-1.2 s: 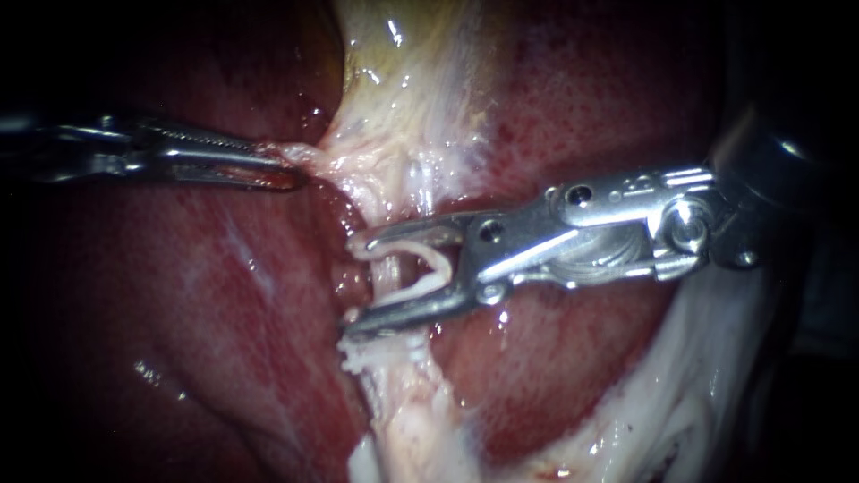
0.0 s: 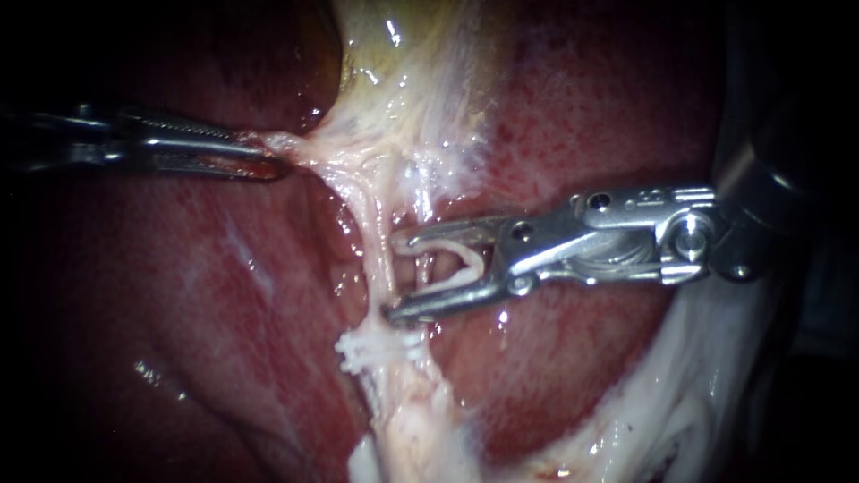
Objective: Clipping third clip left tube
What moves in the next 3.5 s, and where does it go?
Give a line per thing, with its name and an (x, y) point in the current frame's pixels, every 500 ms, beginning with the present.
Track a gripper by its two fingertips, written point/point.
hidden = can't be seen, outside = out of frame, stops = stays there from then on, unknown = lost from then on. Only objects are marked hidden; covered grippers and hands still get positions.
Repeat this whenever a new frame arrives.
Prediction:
white surgical clip: (438, 270) (442, 286) (430, 282) (398, 280) (361, 278) (346, 268) (338, 254) (333, 246)
pale pink tissue tube: (378, 267) (378, 268) (377, 268) (371, 268) (362, 268) (358, 263) (358, 257) (358, 254)
right gripper: (396, 240)/(385, 314) (400, 262)/(395, 330) (396, 259)/(383, 326) (358, 259)/(351, 321) (313, 259)/(314, 317) (298, 246)/(297, 307) (289, 240)/(287, 273) (283, 237)/(281, 252)

